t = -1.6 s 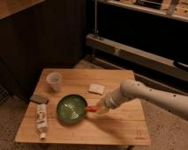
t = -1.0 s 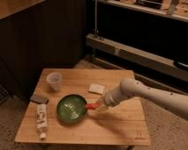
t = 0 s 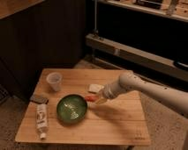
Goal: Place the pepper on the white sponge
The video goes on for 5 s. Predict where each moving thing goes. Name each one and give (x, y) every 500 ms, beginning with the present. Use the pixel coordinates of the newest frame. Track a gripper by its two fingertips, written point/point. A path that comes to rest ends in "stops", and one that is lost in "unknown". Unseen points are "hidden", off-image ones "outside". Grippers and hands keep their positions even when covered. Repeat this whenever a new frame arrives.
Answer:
red pepper: (92, 99) (92, 98) (91, 98) (91, 97) (91, 97) (91, 96) (91, 96) (91, 95) (91, 94) (91, 93) (91, 93)
robot's right gripper: (94, 99)/(95, 95) (94, 96)/(95, 92) (95, 94)/(96, 90) (94, 96)/(95, 91) (94, 96)/(95, 91) (94, 96)/(95, 91) (94, 96)/(95, 91) (94, 96)/(95, 92) (94, 96)/(95, 92) (94, 96)/(95, 92) (98, 91)/(98, 87)

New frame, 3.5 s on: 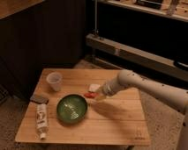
red pepper: (91, 95) (91, 94) (91, 93) (91, 93) (91, 92) (91, 91) (91, 90) (91, 89) (91, 88) (91, 88) (91, 87)
robot's right gripper: (94, 96)/(95, 92) (94, 96)/(95, 92) (94, 96)/(95, 92) (98, 91)/(98, 87) (97, 89)/(98, 86) (97, 86)/(98, 85) (96, 84)/(96, 83) (96, 84)/(96, 83) (96, 85)/(96, 84) (95, 85)/(95, 84) (94, 86)/(95, 85)

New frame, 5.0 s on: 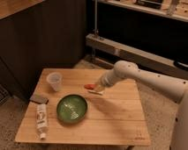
red pepper: (91, 87) (91, 86) (91, 86) (91, 85) (92, 85) (92, 84) (92, 84) (92, 83) (93, 82) stops
robot's right gripper: (94, 86)/(95, 85) (93, 86)/(93, 85) (94, 83)/(94, 82) (96, 82)/(97, 81) (100, 80)/(100, 79) (98, 81)/(98, 80) (97, 81)/(97, 80) stops

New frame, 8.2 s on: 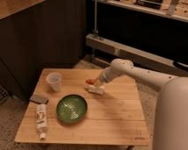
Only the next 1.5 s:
red pepper: (92, 82) (93, 81) (94, 81) (96, 82)
robot's right gripper: (94, 81)/(95, 80) (96, 81)/(96, 80) (98, 81)/(98, 80) (99, 82)/(100, 81)

